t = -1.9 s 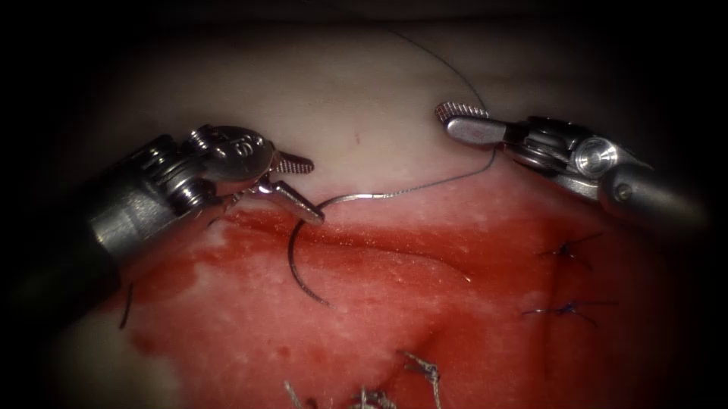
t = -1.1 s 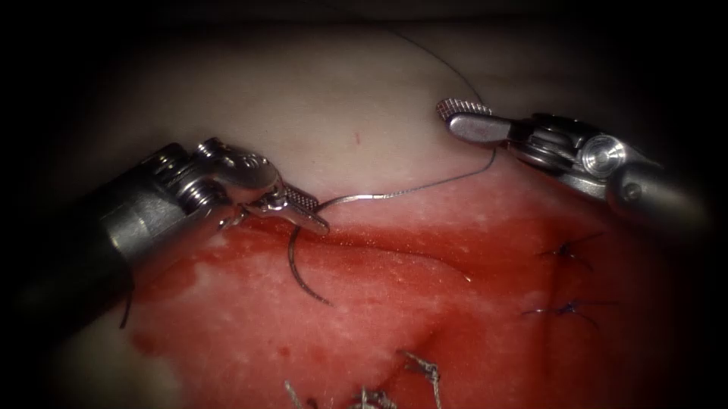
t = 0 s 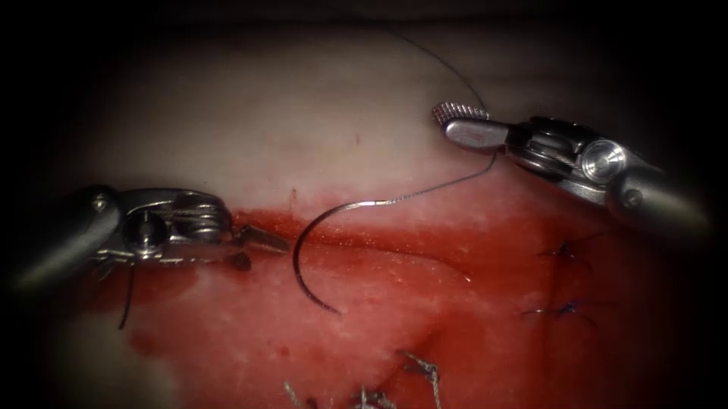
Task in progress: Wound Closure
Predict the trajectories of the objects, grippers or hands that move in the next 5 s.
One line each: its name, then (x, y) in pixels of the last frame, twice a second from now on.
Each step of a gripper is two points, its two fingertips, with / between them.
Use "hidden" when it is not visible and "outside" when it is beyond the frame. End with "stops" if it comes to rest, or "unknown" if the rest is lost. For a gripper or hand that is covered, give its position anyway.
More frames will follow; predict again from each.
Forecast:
curved suture needle: (315, 239) (321, 236) (326, 234) (331, 233) (336, 234) (337, 183) (350, 135) (356, 134) (365, 132) (377, 132) (388, 131)
long braided suture thread: (474, 120) (475, 115) (475, 110) (476, 108) (478, 108) (466, 93) (392, 105) (409, 113) (417, 98) (421, 67) (425, 37)
short dark thread piece: (130, 276) (130, 276) (130, 276) (130, 276) (130, 276) (130, 274) (130, 274) (132, 263) stops
left gripper: (289, 248)/(249, 265) (299, 251)/(272, 265) (309, 255)/(296, 266) (322, 258)/(303, 271) (337, 260)/(299, 281) (325, 221)/(307, 235) (333, 176)/(329, 189) (337, 176)/(334, 189) (345, 177)/(343, 192) (357, 180)/(355, 195) (369, 182)/(367, 199)
right gripper: (446, 131)/(435, 112) (444, 132)/(433, 113) (442, 133)/(432, 114) (442, 134)/(431, 115) (442, 135)/(431, 116) (443, 134)/(432, 115) (436, 151)/(427, 131) (445, 143)/(440, 114) (449, 138)/(445, 110) (451, 136)/(445, 114) (452, 134)/(446, 118)

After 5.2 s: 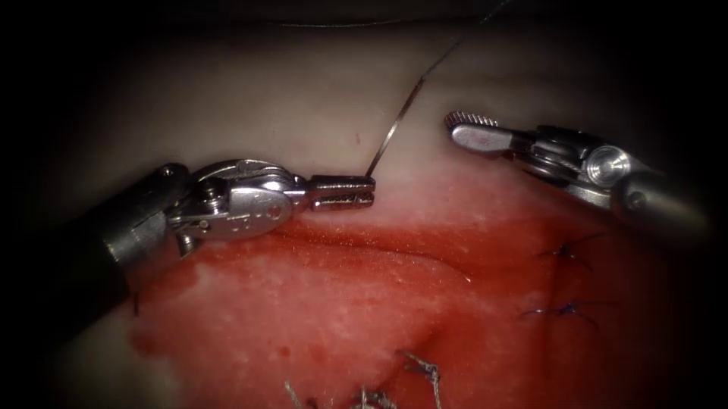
curved suture needle: (392, 131) (411, 142) (413, 146) (415, 150) (416, 157) (400, 164) (344, 150) (319, 145) (315, 153) (306, 168) (296, 173)
long braided suture thread: (427, 25) (449, 25) (439, 27) (429, 30) (442, 37) (529, 63) (465, 61) (415, 52) (380, 85) (341, 126) (316, 147)
left gripper: (374, 183)/(372, 200) (392, 194)/(392, 211) (379, 164)/(381, 213) (366, 134)/(371, 215) (346, 111)/(351, 196) (298, 145)/(295, 151) (274, 241)/(268, 249) (294, 261)/(288, 268) (299, 273)/(294, 282) (292, 295)/(286, 303) (289, 306)/(283, 314)
right gripper: (453, 133)/(446, 119) (437, 133)/(433, 119) (428, 124)/(427, 114) (419, 116)/(420, 110) (413, 109)/(416, 103) (411, 101)/(414, 84) (349, 85)/(356, 67) (315, 78)/(323, 59) (301, 90)/(307, 70) (281, 110)/(284, 90) (268, 121)/(270, 103)

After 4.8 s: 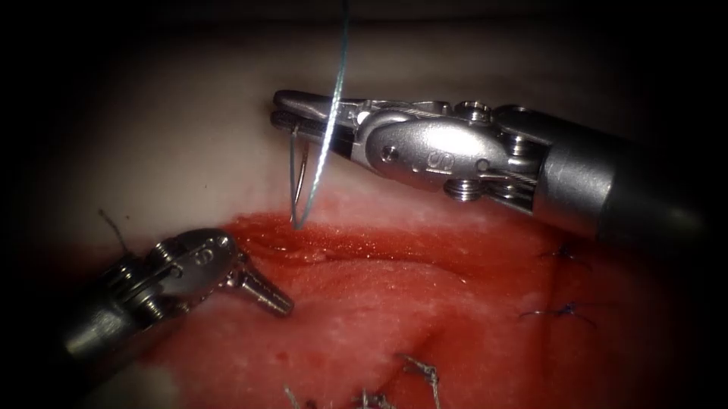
curved suture needle: (300, 170) (289, 177) (293, 181) (294, 189) (292, 195) (291, 191) (291, 189) (291, 191) (291, 198) (290, 210) (290, 224)
long braided suture thread: (326, 139) (300, 159) (283, 170) (266, 178) (262, 176) (275, 155) (284, 136) (296, 100) (310, 76) (321, 63) (316, 68)
left gripper: (291, 306)/(286, 314) (286, 307)/(280, 315) (278, 308)/(273, 315) (274, 309)/(268, 317) (274, 311)/(268, 319) (273, 312)/(267, 319) (273, 312)/(267, 319) (273, 312)/(267, 319) (271, 309)/(265, 317) (261, 289)/(255, 298) (232, 248)/(225, 257)
right gripper: (272, 117)/(274, 98) (263, 127)/(264, 110) (257, 133)/(257, 116) (250, 145)/(249, 127) (246, 153)/(245, 135) (250, 146)/(249, 128) (252, 144)/(253, 125) (253, 143)/(256, 123) (259, 143)/(263, 123) (265, 146)/(271, 129) (268, 167)/(273, 152)

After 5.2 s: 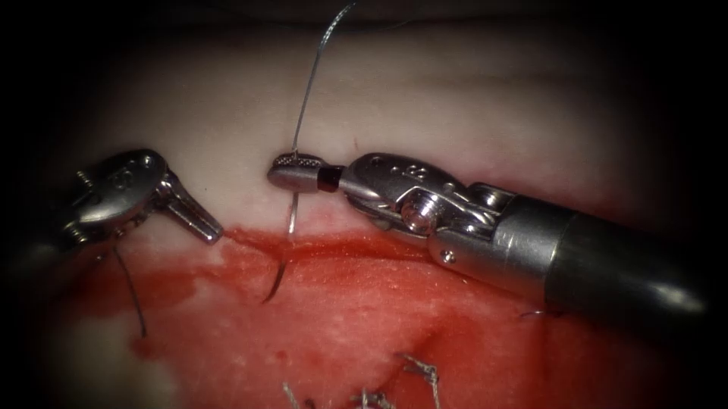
curved suture needle: (290, 229) (290, 231) (289, 232) (293, 221) (290, 196) (247, 151) (205, 106) (183, 72) (179, 48) (222, 27) (192, 32)
long braided suture thread: (314, 70) (319, 66) (323, 61) (336, 59) (351, 64) (354, 86) (358, 109) (331, 145) (292, 199) (380, 224) (427, 223)
short dark thread piece: (124, 268) (129, 269) (134, 270) (140, 272) (145, 274) (148, 274) stops
left gripper: (221, 232)/(213, 241) (246, 226)/(223, 258) (271, 219)/(233, 276) (290, 224)/(260, 267) (294, 214)/(285, 228) (258, 120)/(255, 132) (221, 27)/(224, 37) (193, 1)/(198, 7) outside outside outside
right gripper: (268, 175)/(274, 161) (271, 183)/(275, 174) (273, 192)/(276, 187) (269, 193)/(281, 178) (261, 190)/(285, 158) (252, 190)/(279, 149) (243, 190)/(272, 140) (242, 251)/(242, 241) (311, 364)/(305, 354) (491, 404)/(481, 403) outside

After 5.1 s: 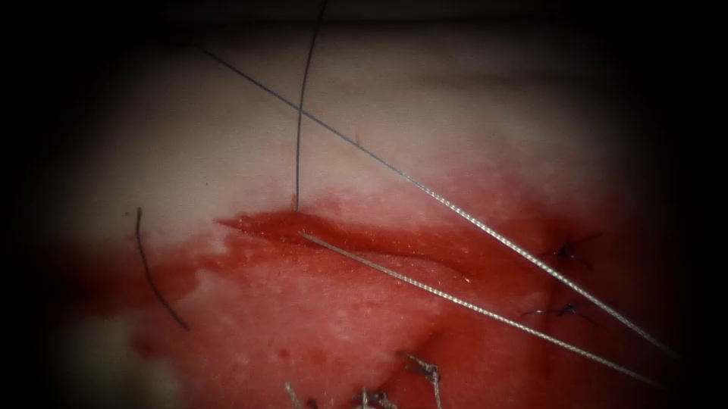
curved suture needle: (182, 34) (171, 43) (193, 75) (177, 128) (189, 150) (208, 162) (210, 160) (212, 149) (212, 140) stops
long braided suture thread: (432, 222) (438, 216) (321, 273) (308, 274) (307, 274) (309, 274) (323, 260) (341, 239) (341, 229) (345, 258) (381, 250)
left gripper: outside outside (180, 32)/(180, 39) (197, 92)/(195, 99) (212, 119)/(209, 127) (229, 134)/(227, 142) (231, 134)/(229, 142) (232, 126)/(230, 134) (230, 117)/(228, 125) stops
right gripper: outside outside outside (424, 225)/(428, 229) (348, 244)/(369, 245) (280, 266)/(312, 265) (351, 284)/(356, 290) (454, 299)/(458, 303) outside outside outside

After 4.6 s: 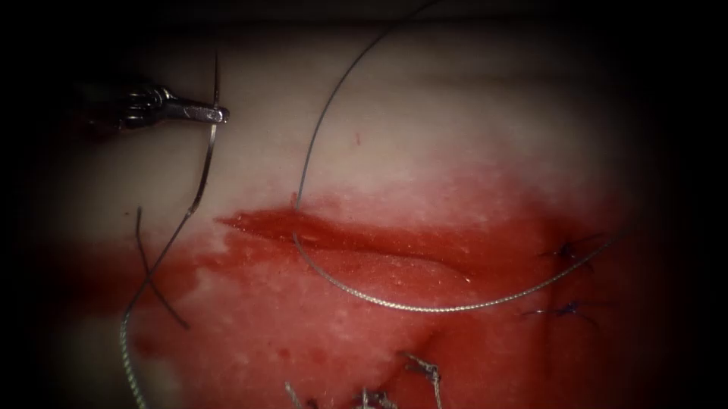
long braided suture thread: (347, 273) (390, 244) (408, 227) (375, 248) (344, 278) (352, 276) (358, 273) (354, 273) (344, 282) (344, 284) (350, 285)
right gripper: outside outside (425, 331)/(447, 275) (450, 297)/(464, 264) (538, 227)/(542, 232) (571, 223)/(574, 227) outside (607, 153)/(611, 161) (478, 246)/(483, 252) (492, 285)/(482, 260) (577, 308)/(544, 248)

